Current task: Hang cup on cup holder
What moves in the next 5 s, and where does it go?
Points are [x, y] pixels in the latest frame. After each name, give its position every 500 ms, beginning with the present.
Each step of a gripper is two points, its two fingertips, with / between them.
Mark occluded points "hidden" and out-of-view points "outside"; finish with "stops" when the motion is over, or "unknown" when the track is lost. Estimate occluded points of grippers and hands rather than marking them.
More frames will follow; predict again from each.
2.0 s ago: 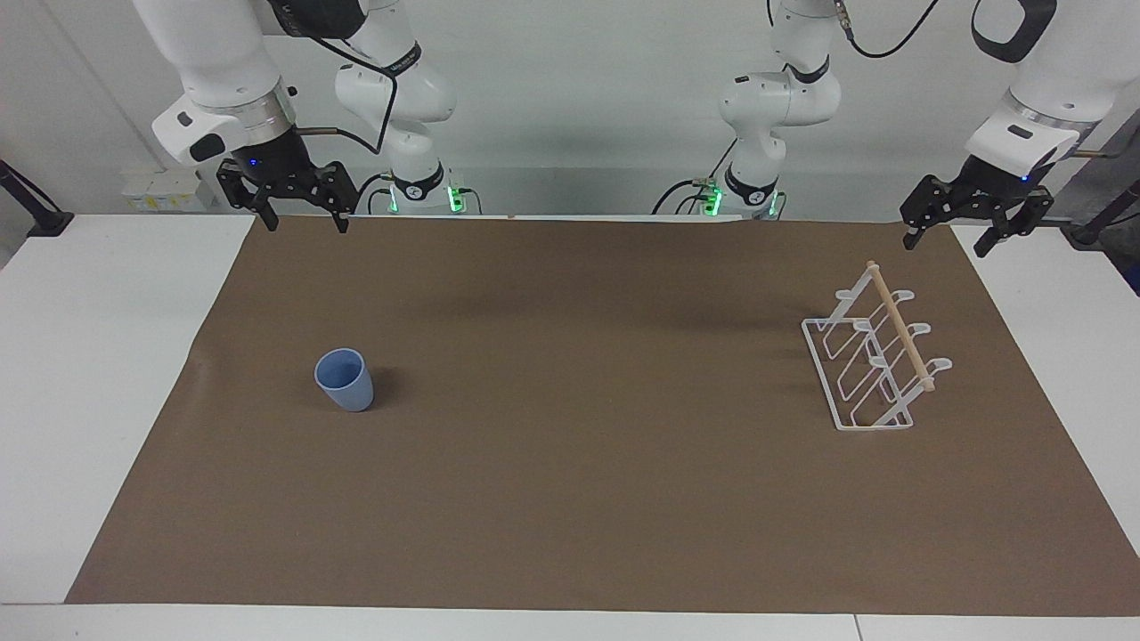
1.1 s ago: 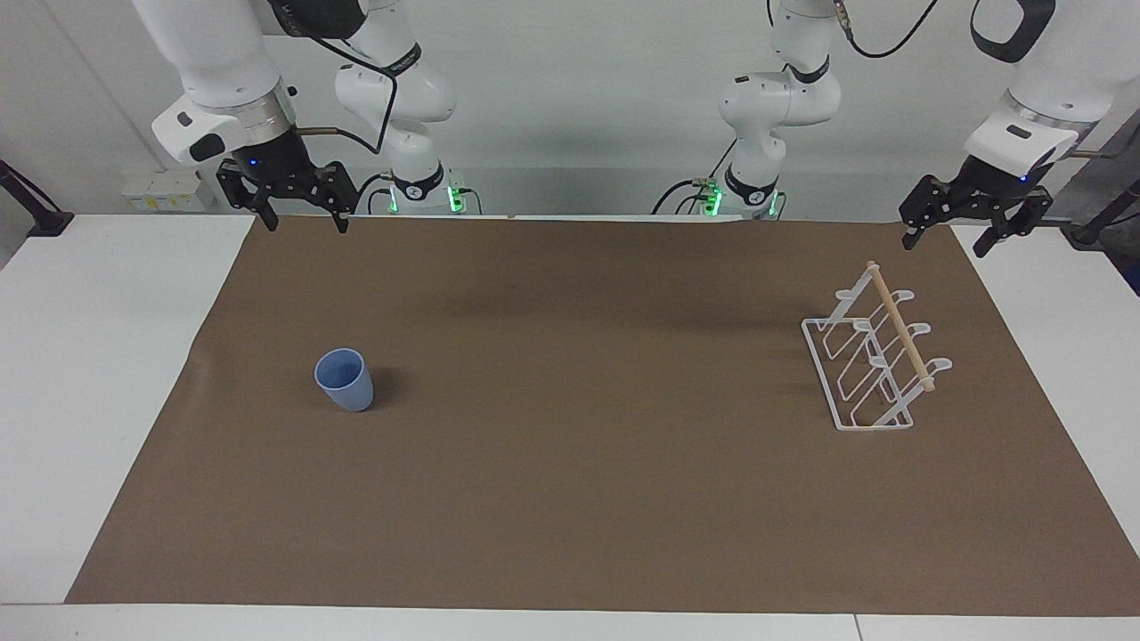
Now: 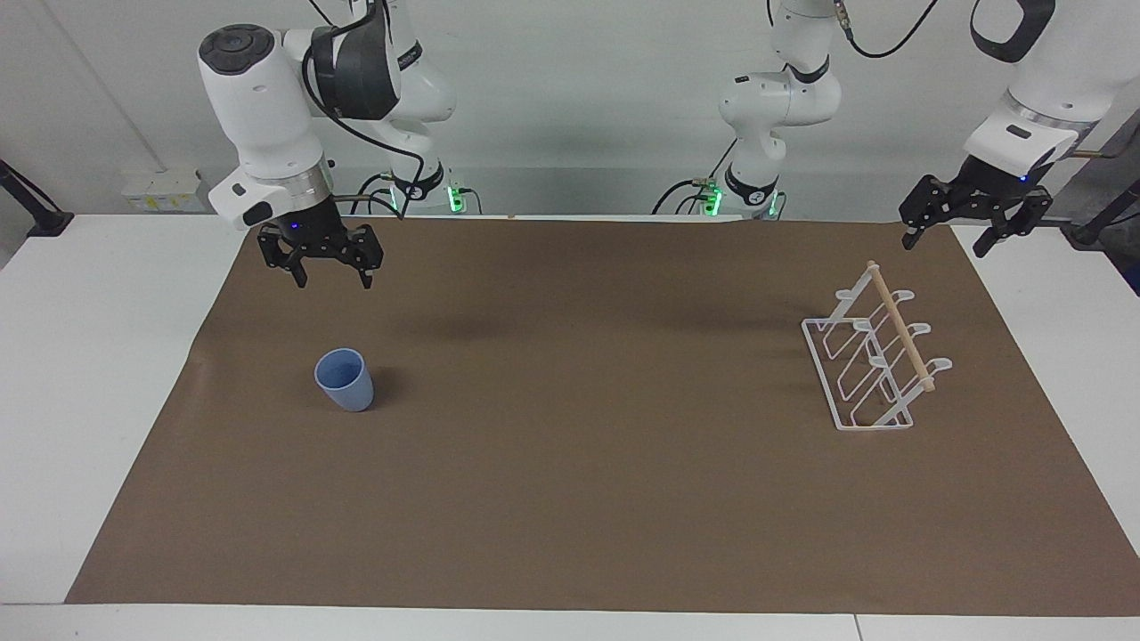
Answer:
blue cup: [346, 379] [346, 379] [346, 379] [346, 379] [346, 379] [346, 379] [346, 379] [342, 378] [342, 376] [334, 370] [305, 340]
robot's right gripper: [306, 283]/[366, 284] [320, 318]/[378, 318] [331, 347]/[386, 344] [340, 373]/[394, 366] [346, 375]/[398, 369] [349, 376]/[397, 370] [360, 378]/[379, 375] [365, 375]/[368, 374] [365, 373]/[368, 373] [355, 362]/[358, 362] [330, 333]/[332, 332]

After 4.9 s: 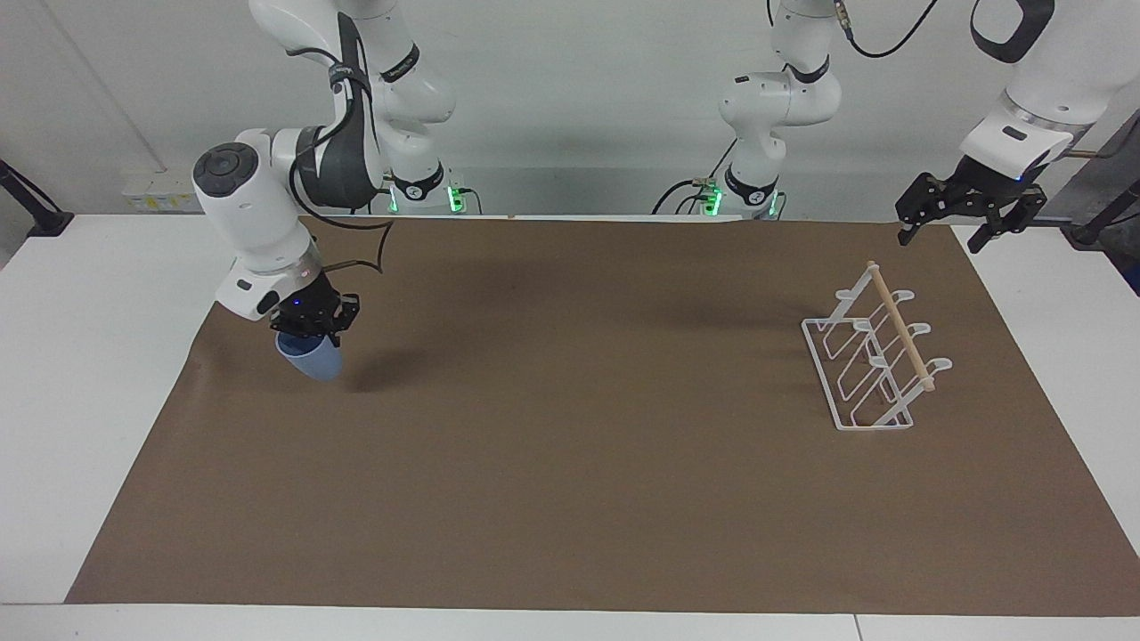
blue cup: [310, 351] [294, 313] [283, 271] [283, 256] [331, 254] [396, 242] [466, 222] [521, 204] [561, 191] [597, 189] [630, 191]
robot's left gripper: [906, 240]/[972, 246] [907, 240]/[973, 246] [914, 240]/[979, 245] [916, 240]/[981, 245] [885, 238]/[952, 251] [860, 229]/[919, 265] [810, 224]/[853, 270] [774, 216]/[806, 264] [750, 216]/[775, 267] [735, 216]/[754, 268] [708, 208]/[723, 258]
robot's right gripper: [334, 344]/[337, 344] [321, 305]/[324, 304] [310, 262]/[314, 261] [307, 246]/[311, 245] [351, 242]/[354, 240] [421, 228]/[424, 227] [478, 208]/[481, 207] [541, 191]/[544, 190] [581, 179]/[583, 179] [635, 178]/[637, 178] [658, 184]/[660, 184]

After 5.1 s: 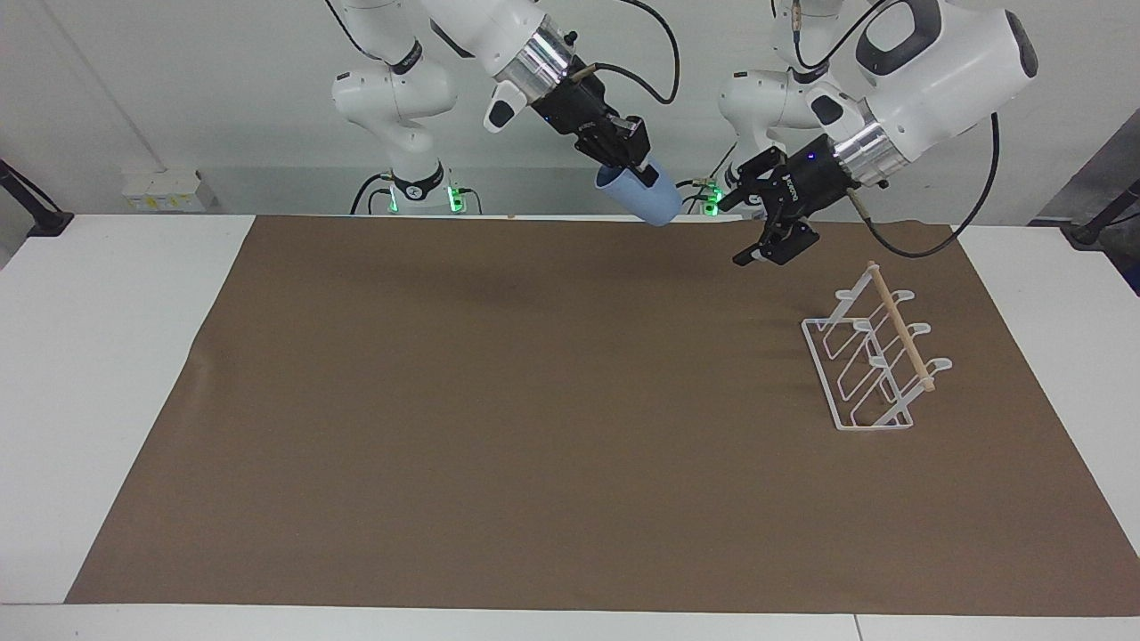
blue cup: [639, 192] [650, 191] [658, 192] [659, 192] [659, 192] [660, 191] [670, 196] [702, 215] [800, 242] [864, 246] [900, 251]
robot's left gripper: [701, 205]/[714, 256] [683, 183]/[691, 231] [672, 171]/[678, 217] [652, 176]/[659, 221] [651, 181]/[658, 220] [652, 180]/[660, 218] [669, 195]/[679, 231] [739, 230]/[749, 261] [807, 238]/[817, 269] [864, 239]/[885, 269] [895, 242]/[924, 268]
robot's right gripper: [658, 185]/[660, 185] [668, 186]/[670, 186] [669, 187]/[671, 187] [669, 187]/[671, 187] [670, 186]/[672, 186] [668, 185]/[674, 186] [663, 185]/[675, 187] [655, 190]/[666, 192] [624, 210]/[640, 205] [558, 249]/[578, 239] [483, 265]/[505, 253]

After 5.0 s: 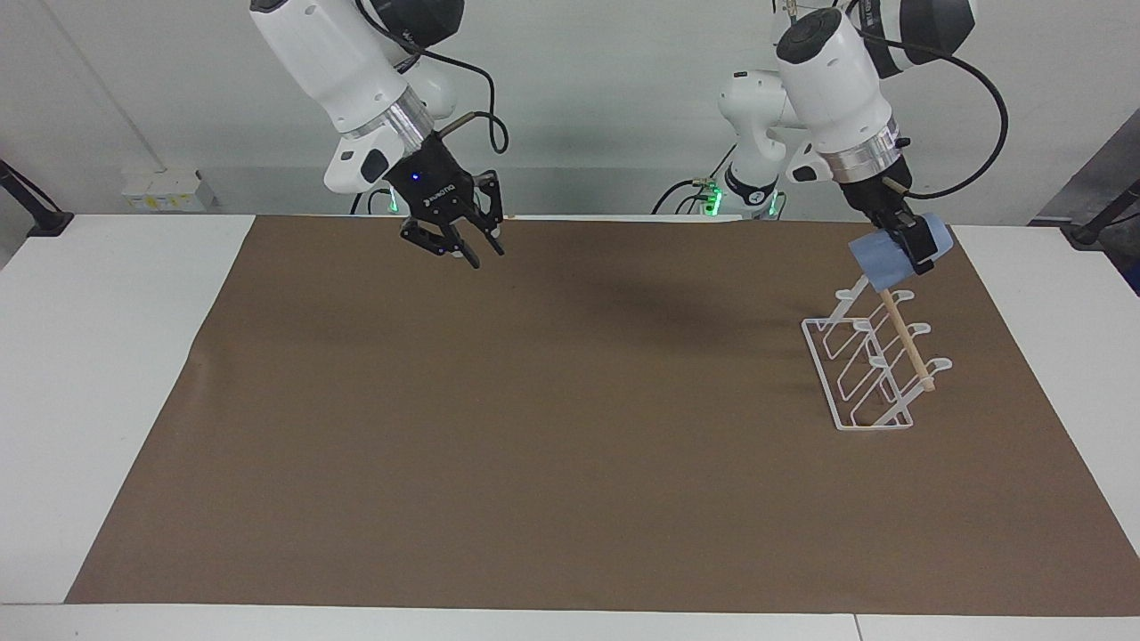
blue cup: [900, 251] [919, 287] [913, 316] [918, 333] [913, 342] [898, 354] [855, 379] stops
robot's left gripper: [895, 242]/[924, 268] [916, 289]/[943, 317] [916, 309]/[940, 338] [925, 322]/[944, 352] [923, 331]/[938, 360] [921, 326]/[939, 361] [912, 315]/[941, 342] [869, 278]/[921, 292] [836, 266]/[900, 272] [837, 269]/[897, 270] [835, 259]/[894, 257]
robot's right gripper: [483, 265]/[505, 253] [444, 260]/[466, 250] [387, 254]/[410, 246] [338, 256]/[361, 251] [283, 257]/[307, 253] [254, 256]/[279, 252] [259, 254]/[286, 253] [239, 250]/[288, 250] [230, 246]/[292, 246] stops

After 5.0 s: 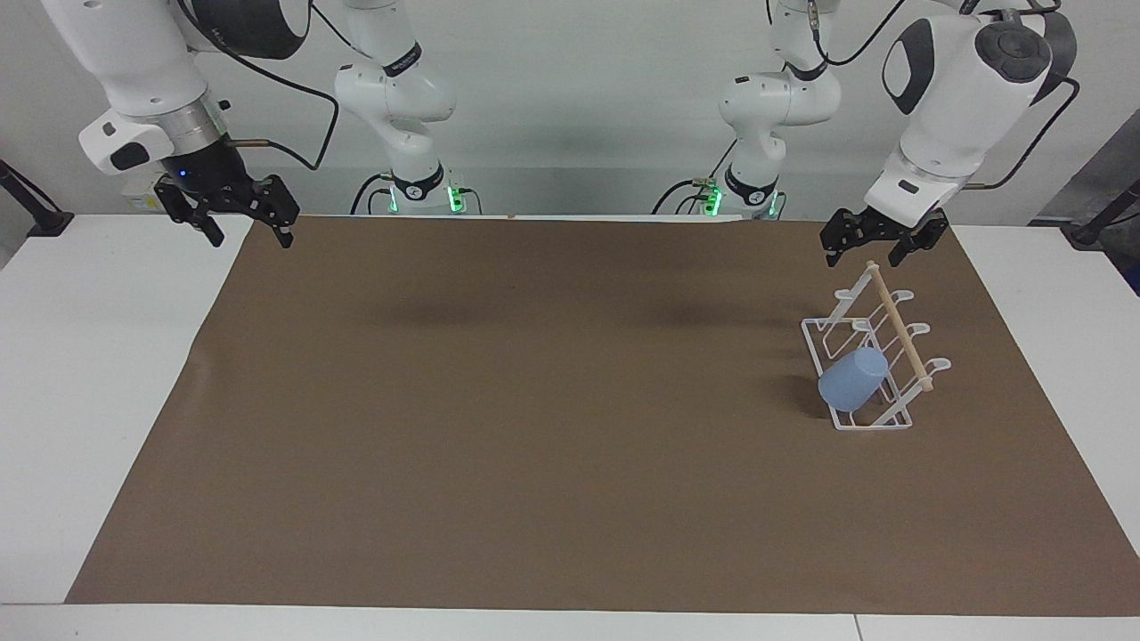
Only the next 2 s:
robot's left gripper: [835, 259]/[894, 257] [854, 249]/[913, 247] [869, 242]/[927, 240] [878, 241]/[938, 237] [876, 239]/[936, 236]
robot's right gripper: [231, 239]/[296, 240] [227, 227]/[294, 227] [231, 222]/[299, 222] [262, 223]/[325, 222] [257, 215]/[320, 214]

